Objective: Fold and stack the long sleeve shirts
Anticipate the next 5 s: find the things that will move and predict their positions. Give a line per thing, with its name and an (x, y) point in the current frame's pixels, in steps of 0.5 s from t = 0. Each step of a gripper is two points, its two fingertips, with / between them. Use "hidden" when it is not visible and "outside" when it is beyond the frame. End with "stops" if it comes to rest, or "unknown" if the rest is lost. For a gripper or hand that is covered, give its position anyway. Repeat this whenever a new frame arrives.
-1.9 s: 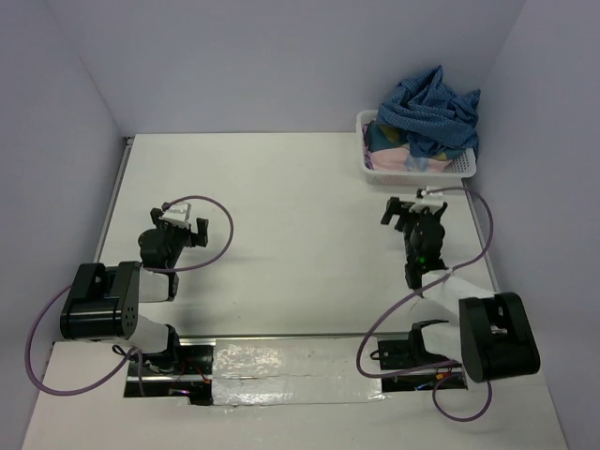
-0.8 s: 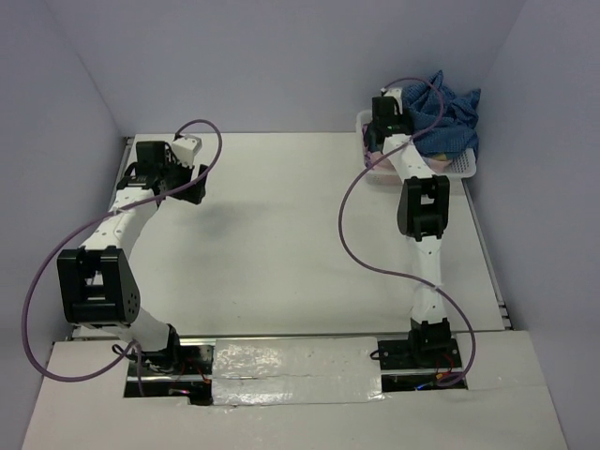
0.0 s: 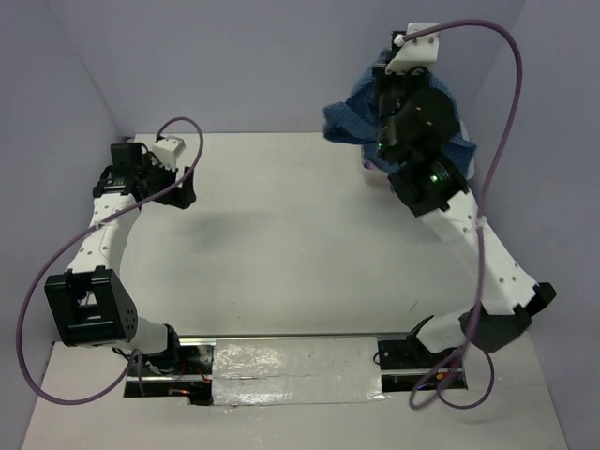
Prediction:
blue checked long sleeve shirt: (398, 117) (302, 158) (256, 227) (254, 227) (244, 226) (230, 227) (217, 226) (212, 217) (213, 176) (239, 201) (258, 226)
robot's left gripper: (169, 188)/(195, 197) (127, 178)/(156, 181) (138, 186)/(166, 191) (163, 228)/(186, 233) (174, 192)/(174, 192) (172, 174)/(197, 188) (139, 244)/(165, 249) (154, 234)/(154, 234) (88, 98)/(88, 98) (128, 273)/(151, 290) (187, 206)/(204, 219)
robot's right gripper: (400, 54)/(400, 54) (268, 14)/(268, 14) (296, 186)/(318, 184) (276, 190)/(297, 186) (287, 221)/(287, 221) (266, 237)/(285, 232) (258, 244)/(276, 243) (273, 201)/(273, 201) (335, 50)/(335, 50) (339, 243)/(339, 243) (337, 259)/(337, 259)

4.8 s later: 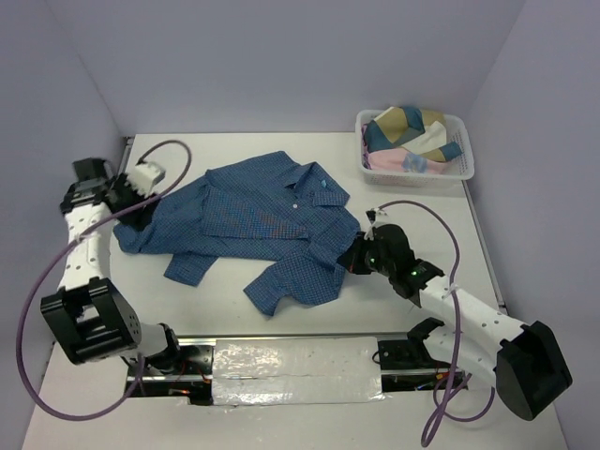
blue checked long sleeve shirt: (258, 226) (258, 226) (258, 226) (249, 197) (226, 112) (228, 147) (234, 223) (233, 232) (234, 235) (245, 228) (261, 217)
robot's left gripper: (135, 210)/(153, 222) (193, 220)/(211, 228) (205, 223)/(218, 228) (211, 219)/(211, 219) (83, 33)/(83, 33) (135, 164)/(136, 164) (136, 266)/(151, 279) (115, 222)/(137, 231) (100, 219)/(129, 220) (158, 181)/(161, 182) (153, 131)/(179, 138)
robot's right gripper: (339, 259)/(339, 259) (338, 260)/(338, 260) (340, 261)/(340, 261) (338, 257)/(338, 257) (350, 6)/(350, 6) (328, 171)/(328, 171) (324, 269)/(324, 269) (326, 267)/(327, 267) (288, 195)/(317, 187) (281, 185)/(294, 188) (300, 187)/(302, 187)

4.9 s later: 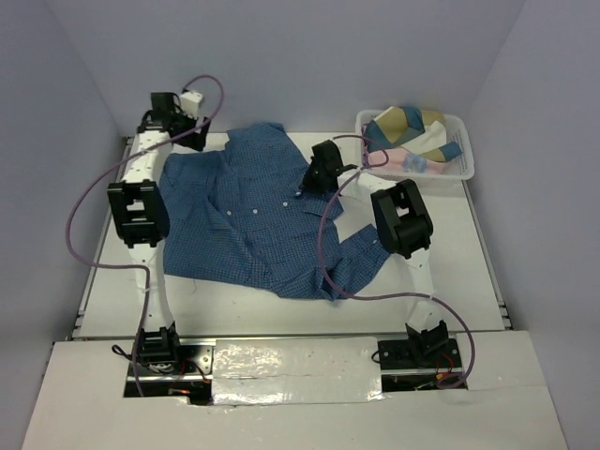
blue checked long sleeve shirt: (262, 217) (258, 217) (256, 217) (256, 217) (256, 217) (254, 217) (250, 220) (246, 223) (239, 214) (231, 189) (225, 199)
robot's left gripper: (179, 134)/(203, 143) (153, 193)/(171, 195) (171, 212)/(185, 213) (169, 220)/(176, 221) (153, 222)/(168, 223) (162, 219)/(162, 219) (148, 226)/(148, 226) (140, 244)/(140, 244) (121, 192)/(121, 192) (94, 118)/(94, 118) (118, 220)/(118, 220)
robot's right gripper: (301, 187)/(301, 187) (292, 186)/(300, 187) (308, 222)/(317, 222) (315, 222)/(325, 222) (324, 230)/(335, 231) (338, 238)/(358, 239) (317, 289)/(336, 276) (315, 312)/(337, 299) (309, 211)/(309, 211) (328, 141)/(328, 141) (304, 239)/(304, 239)

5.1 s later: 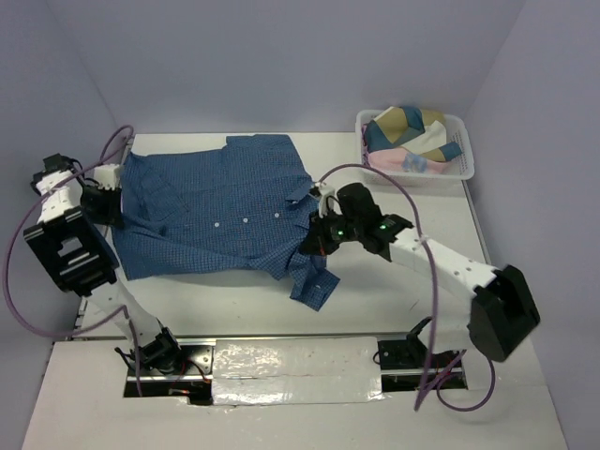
robot's left gripper: (118, 225)/(124, 226) (96, 219)/(122, 231) (118, 269)/(132, 290) (123, 275)/(123, 275) (111, 266)/(111, 266) (135, 280)/(147, 297) (121, 271)/(135, 287) (121, 266)/(137, 285) (135, 274)/(154, 285) (140, 277)/(140, 277) (122, 301)/(122, 301)
robot's right gripper: (300, 250)/(300, 250) (292, 239)/(292, 239) (292, 240)/(292, 240) (297, 243)/(297, 243) (305, 271)/(305, 271) (303, 275)/(303, 275) (300, 274)/(300, 274) (300, 275)/(300, 275) (300, 275)/(300, 275) (300, 275)/(300, 275) (315, 286)/(315, 286)

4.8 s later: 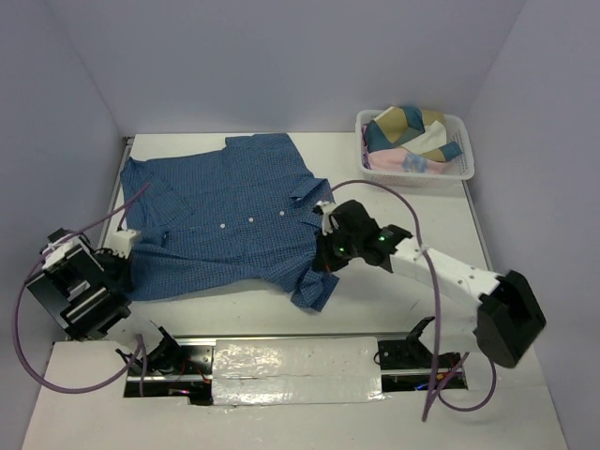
blue checked long sleeve shirt: (228, 219) (227, 220) (228, 219) (231, 211) (231, 206) (231, 207) (231, 213) (237, 227) (240, 233) stops
robot's left gripper: (132, 288)/(132, 288) (123, 304)/(123, 304) (124, 277)/(124, 277) (121, 253)/(123, 253) (105, 232)/(118, 229) (108, 265)/(128, 260) (124, 262)/(124, 262) (105, 273)/(128, 273) (175, 182)/(194, 191) (176, 204)/(190, 209) (154, 209)/(169, 215)
robot's right gripper: (313, 268)/(313, 268) (319, 295)/(319, 295) (300, 237)/(300, 237) (301, 217)/(301, 217) (297, 197)/(305, 198) (317, 219)/(336, 219) (318, 240)/(318, 240) (326, 265)/(340, 268) (323, 257)/(339, 255) (286, 226)/(299, 225) (294, 221)/(306, 224)

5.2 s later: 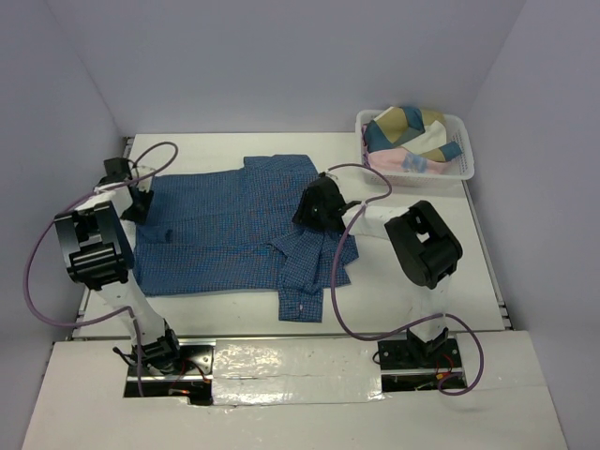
robot's left gripper: (125, 218)/(141, 222) (88, 225)/(110, 229) (128, 206)/(148, 213) (110, 251)/(120, 252) (100, 238)/(123, 240) (129, 266)/(150, 268) (142, 258)/(156, 260) (150, 258)/(150, 258) (138, 256)/(157, 260) (132, 247)/(154, 252) (137, 253)/(159, 259)
robot's right gripper: (294, 220)/(307, 224) (294, 220)/(307, 224) (294, 221)/(307, 224) (295, 221)/(308, 225) (295, 223)/(316, 226) (312, 236)/(334, 235) (304, 266)/(325, 264) (318, 259)/(319, 259) (323, 256)/(342, 253) (284, 315)/(304, 302) (276, 325)/(291, 314)

